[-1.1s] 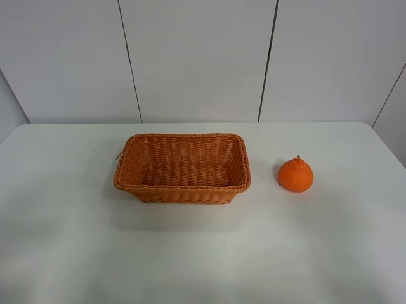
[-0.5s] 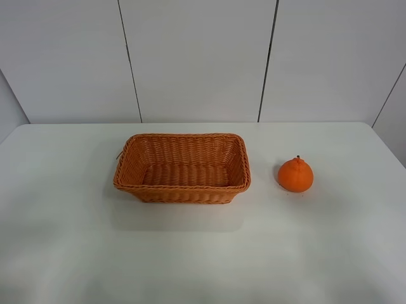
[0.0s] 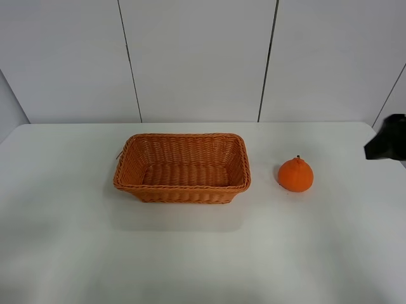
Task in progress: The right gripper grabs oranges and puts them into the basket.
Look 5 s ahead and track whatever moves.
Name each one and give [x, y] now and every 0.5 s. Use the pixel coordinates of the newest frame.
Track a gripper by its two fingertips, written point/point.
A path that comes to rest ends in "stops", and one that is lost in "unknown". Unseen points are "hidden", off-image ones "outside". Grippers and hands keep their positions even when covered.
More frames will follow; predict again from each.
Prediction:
orange with stem: [296, 175] [296, 175] [296, 175] [296, 175] [296, 175] [294, 170] [279, 136] [264, 102] [212, 136] [187, 158] [185, 163]
black right gripper: [367, 158]/[405, 160] [333, 160]/[372, 157] [300, 161]/[338, 155] [281, 172]/[318, 166] [278, 178]/[312, 172] [282, 174]/[305, 165] [269, 139]/[289, 130] [257, 104]/[274, 95] [204, 137]/[219, 129] [189, 146]/[208, 136] [199, 130]/[229, 118]

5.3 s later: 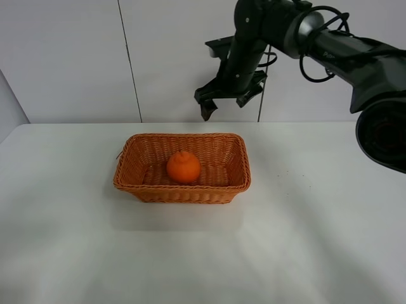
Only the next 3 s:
black right gripper: [206, 120]/[241, 107] [279, 105]/[315, 100] [298, 108]/[338, 104] [329, 145]/[371, 142] [364, 214]/[405, 209] outside outside

